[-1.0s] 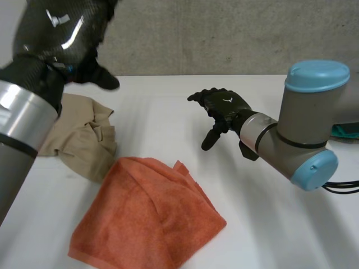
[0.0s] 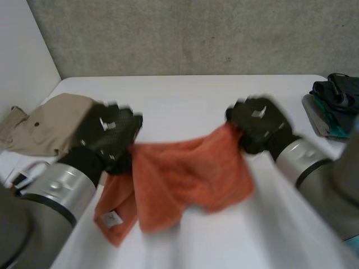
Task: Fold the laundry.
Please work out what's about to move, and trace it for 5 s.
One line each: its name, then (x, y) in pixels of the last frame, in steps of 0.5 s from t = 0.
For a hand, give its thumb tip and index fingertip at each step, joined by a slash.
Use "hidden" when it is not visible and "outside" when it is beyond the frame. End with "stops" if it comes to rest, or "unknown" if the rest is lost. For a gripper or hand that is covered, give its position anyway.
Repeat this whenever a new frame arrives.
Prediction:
orange towel: (175, 178) (187, 171) (198, 163) (197, 160) (194, 158) (191, 157) (191, 123) (194, 65) (195, 39) (186, 134) (186, 136)
left black-gloved robot hand: (127, 165)/(139, 124) (128, 189)/(143, 139) (129, 214)/(147, 153) (138, 213)/(152, 160) (130, 176)/(136, 150) (116, 167)/(122, 148) outside outside outside (102, 163)/(110, 136) (89, 169)/(96, 130)
right black-gloved robot hand: (242, 144)/(229, 119) (254, 139)/(239, 103) (265, 134)/(248, 86) (269, 171)/(249, 121) (271, 168)/(250, 128) (265, 145)/(249, 121) outside outside outside (282, 151)/(271, 137) (284, 157)/(274, 143)

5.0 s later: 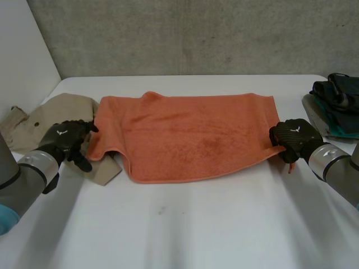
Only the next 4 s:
orange towel: (186, 136) (188, 137) (200, 171) (201, 112) (197, 87) (196, 133) (205, 178) (212, 155) (213, 155)
left black-gloved robot hand: (89, 169)/(96, 130) (108, 160)/(111, 131) (74, 213)/(90, 189) (62, 101)/(70, 87) (77, 73)/(81, 62) (82, 159)/(94, 143) (76, 198)/(92, 178) (97, 133)/(109, 105) (104, 126)/(117, 82)
right black-gloved robot hand: (284, 157)/(274, 143) (282, 160)/(273, 147) (327, 202)/(310, 192) (337, 102)/(326, 87) (318, 69)/(310, 55) (315, 133)/(303, 121) (328, 171)/(311, 157) (311, 130)/(300, 103) (313, 124)/(302, 83)

